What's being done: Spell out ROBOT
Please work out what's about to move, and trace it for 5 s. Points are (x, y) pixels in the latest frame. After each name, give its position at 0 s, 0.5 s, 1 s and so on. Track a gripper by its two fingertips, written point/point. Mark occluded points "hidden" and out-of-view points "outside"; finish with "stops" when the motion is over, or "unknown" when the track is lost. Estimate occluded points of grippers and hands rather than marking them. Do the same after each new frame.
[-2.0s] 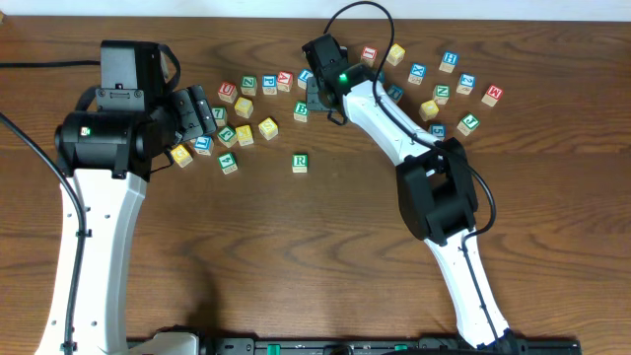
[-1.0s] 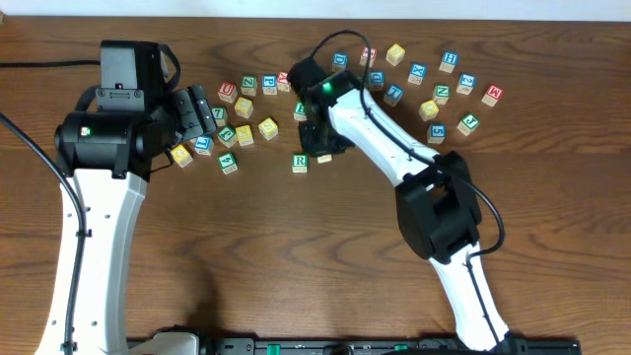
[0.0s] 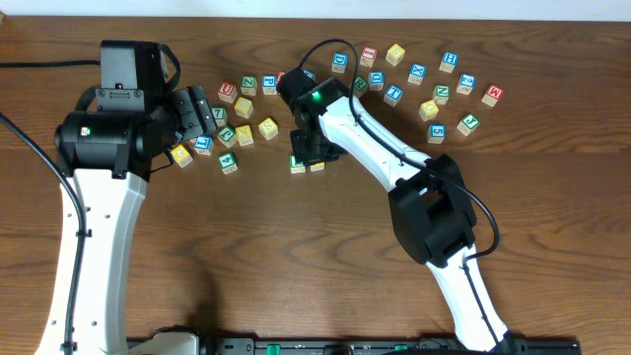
yellow O block: (317, 162) (325, 162) (331, 167) (331, 167) (328, 167) (324, 168) (321, 168) stops
robot's left gripper: (153, 122)/(202, 108) (183, 128)/(221, 116) (211, 134)/(243, 126) (257, 153)/(259, 153) (272, 164)/(273, 163) (281, 167)/(282, 167) (284, 172)/(285, 171) (298, 172)/(300, 172) (299, 167)/(301, 167) (294, 168)/(296, 167) (295, 160)/(297, 160)
robot's right gripper: (312, 160)/(320, 159) (319, 156)/(331, 154) (320, 153)/(336, 150) (355, 158)/(355, 158) (347, 170)/(347, 170) (331, 162)/(331, 162) (327, 162)/(327, 162) (330, 160)/(330, 160) (338, 154)/(338, 154) (322, 130)/(325, 130) (310, 146)/(311, 146)

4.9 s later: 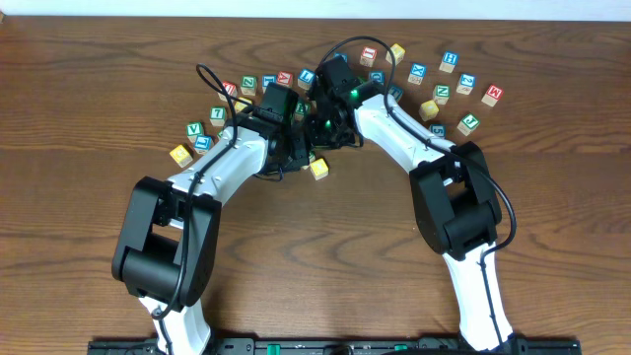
robot's left gripper: (295, 161)/(297, 161) (296, 154)/(297, 154) (297, 151)/(298, 151) (296, 151)/(298, 151) (257, 124)/(259, 124) (221, 117)/(223, 116) (221, 118)/(223, 117) (221, 118)/(223, 117) (217, 121)/(227, 118) stops
robot's right gripper: (309, 144)/(310, 144) (314, 153)/(314, 153) (315, 154)/(315, 154) (318, 152)/(318, 152) (324, 142)/(326, 142) (315, 175)/(315, 175) (319, 169)/(319, 169) (322, 167)/(324, 166) (329, 166)/(329, 166) (330, 151)/(331, 151) (326, 150)/(330, 150)

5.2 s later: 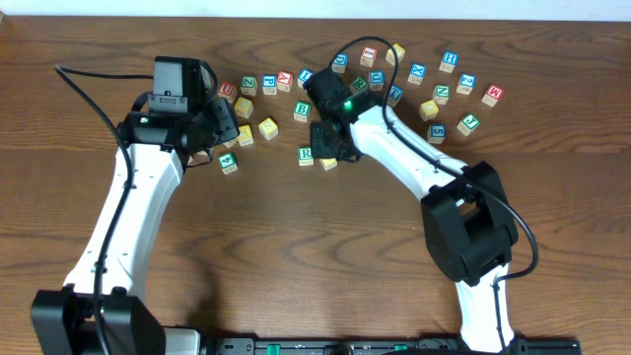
robot's left gripper: (219, 124)/(229, 121) (219, 125)/(230, 122) (219, 125)/(230, 122) (219, 125)/(230, 122) (221, 125)/(231, 122) (237, 133)/(247, 130) (242, 135)/(252, 133) (256, 143)/(266, 141) (260, 137)/(270, 135) (276, 151)/(285, 149) (278, 144)/(286, 143)
robot's right gripper: (327, 147)/(332, 147) (344, 161)/(344, 161) (333, 166)/(334, 166) (325, 161)/(326, 160) (321, 161)/(321, 161) (330, 125)/(330, 125) (322, 137)/(322, 137) (320, 142)/(320, 142) (335, 130)/(336, 130) (339, 148)/(339, 148) (336, 152)/(336, 152)

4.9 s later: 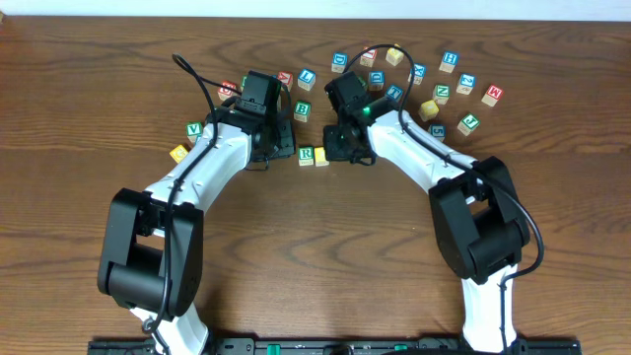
robot's left gripper: (277, 145)/(286, 144) (278, 144)/(286, 143) (279, 146)/(286, 145) (279, 150)/(286, 149) (279, 150)/(286, 149) (280, 150)/(287, 149) (287, 151)/(294, 150) (280, 148)/(283, 148) (285, 156)/(287, 156) (288, 157)/(290, 157) (296, 158)/(298, 158)
robot's right gripper: (337, 152)/(337, 152) (333, 154)/(333, 154) (332, 155)/(333, 155) (333, 163)/(334, 163) (326, 165)/(327, 165) (323, 159)/(325, 159) (323, 152)/(325, 152) (333, 143)/(338, 144) (333, 145)/(338, 145) stops

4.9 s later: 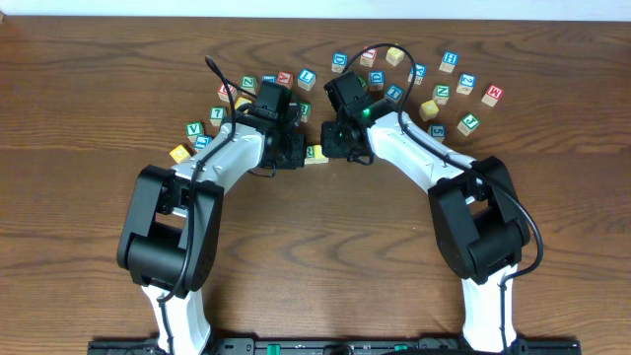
robot's left gripper: (296, 158)/(298, 158) (295, 158)/(298, 158) (295, 158)/(297, 159) (295, 158)/(297, 158) (279, 155)/(281, 155) (247, 121)/(249, 121) (185, 138)/(214, 133) (119, 138)/(162, 121) (118, 147)/(165, 127) (122, 149)/(168, 129) (122, 149)/(168, 129)
robot's right gripper: (331, 147)/(335, 147) (329, 152)/(333, 152) (329, 153)/(333, 153) (330, 154)/(333, 154) (343, 147)/(348, 148) (354, 121)/(376, 123) (369, 117)/(416, 121) (356, 60)/(408, 57) (284, 86)/(323, 85) (287, 94)/(315, 98) (289, 109)/(314, 113)

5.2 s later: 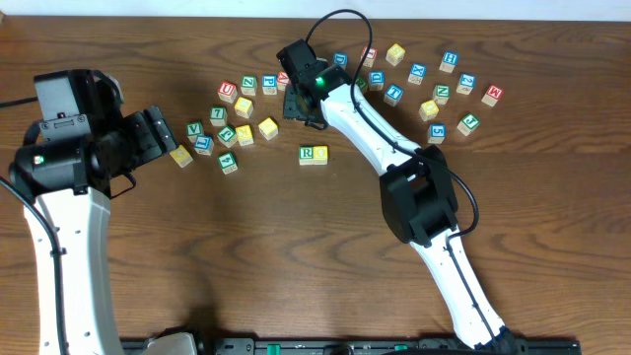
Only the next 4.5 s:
robot's right gripper: (291, 107)/(313, 110) (303, 109)/(315, 111) (323, 119)/(337, 119) (315, 112)/(342, 105) (319, 115)/(336, 109) (322, 123)/(339, 118) (323, 123)/(339, 118) stops

